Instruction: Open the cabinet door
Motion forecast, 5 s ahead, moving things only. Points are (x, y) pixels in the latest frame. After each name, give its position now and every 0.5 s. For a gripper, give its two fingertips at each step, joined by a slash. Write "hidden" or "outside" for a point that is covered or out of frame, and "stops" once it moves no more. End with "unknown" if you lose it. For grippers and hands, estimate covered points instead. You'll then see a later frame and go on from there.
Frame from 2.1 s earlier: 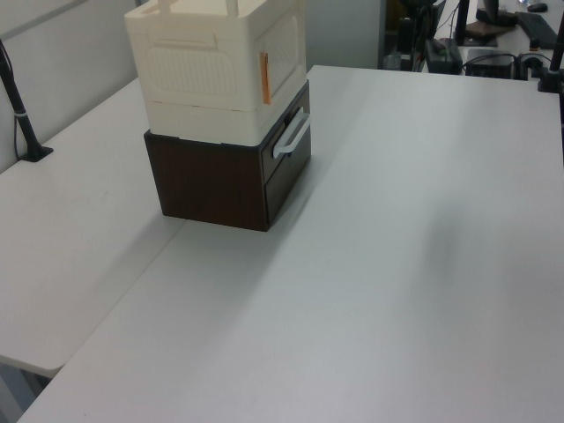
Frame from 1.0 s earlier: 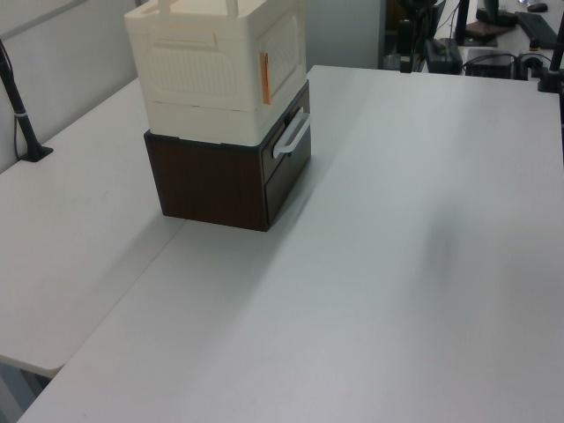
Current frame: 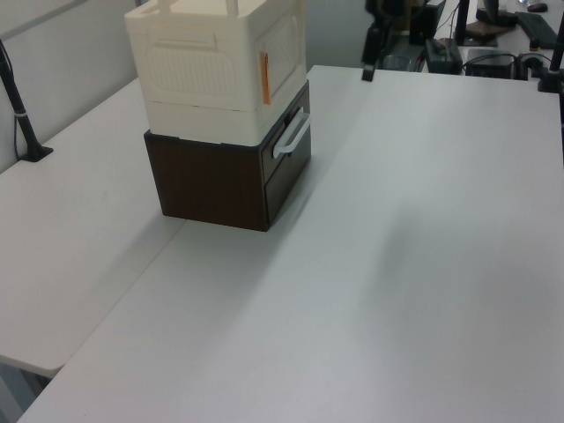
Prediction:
cream cabinet door with orange handle: (279, 57) (279, 57) (279, 57) (279, 57) (279, 57) (279, 57) (279, 57) (279, 57) (285, 57) (302, 58) (310, 57)
gripper: (378, 61)/(368, 79) (327, 60)/(316, 78) (295, 56)/(282, 72) (280, 55)/(267, 70) (275, 60)/(266, 73) (271, 68)/(263, 81) (266, 67)/(261, 76) (264, 70)/(262, 73) (277, 72)/(275, 75) (320, 70)/(315, 80) (355, 37)/(343, 58)

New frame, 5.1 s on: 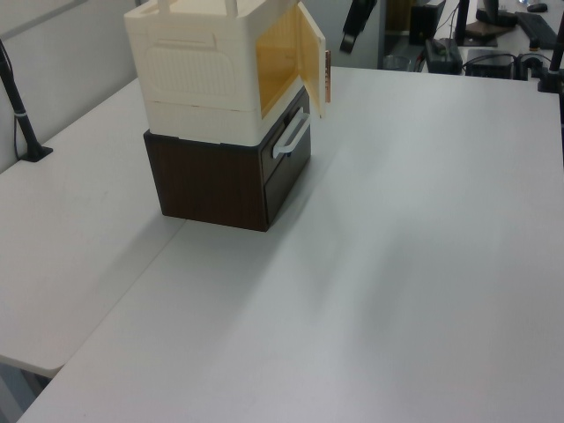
cream cabinet door with orange handle: (311, 57) (312, 57) (312, 57) (312, 57) (314, 57) (344, 47) (359, 36) (360, 36) (360, 37) (359, 32) (359, 30)
gripper: (357, 28)/(345, 48) outside/(330, 7) outside/(307, 14) (299, 25)/(287, 43) (304, 39)/(292, 58) (342, 34)/(332, 55) (369, 34)/(361, 55) (379, 43)/(372, 64) (395, 45)/(386, 64) (403, 51)/(394, 69) (403, 64)/(394, 82)

